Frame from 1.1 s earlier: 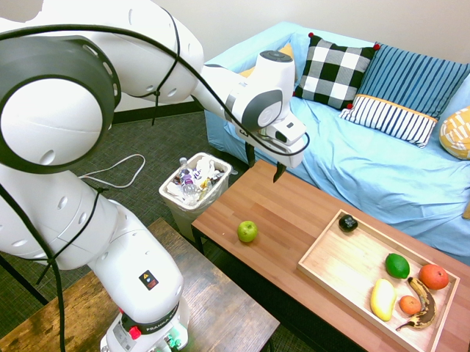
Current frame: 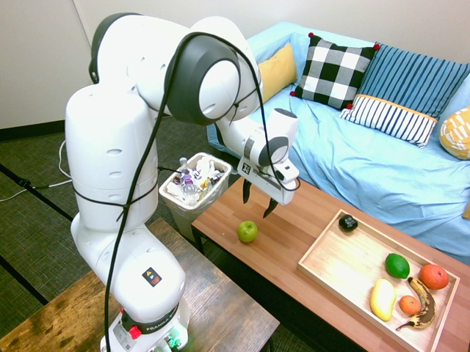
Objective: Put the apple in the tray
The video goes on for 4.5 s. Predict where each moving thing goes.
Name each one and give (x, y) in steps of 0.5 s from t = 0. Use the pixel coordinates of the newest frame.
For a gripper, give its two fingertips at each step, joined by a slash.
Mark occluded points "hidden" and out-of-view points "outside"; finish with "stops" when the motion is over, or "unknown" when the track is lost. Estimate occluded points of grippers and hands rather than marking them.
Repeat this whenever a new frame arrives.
green apple: (248, 232) (248, 232) (248, 232) (250, 229) (264, 214) (298, 233) (331, 252) (362, 269) stops
gripper: (266, 213)/(249, 199) (259, 230)/(243, 217) (255, 237)/(238, 224) (256, 237)/(240, 225) (275, 217)/(261, 206) (331, 224)/(317, 210) (366, 263)/(353, 246) (367, 278)/(354, 261) (366, 278)/(353, 261) (367, 275)/(351, 255)

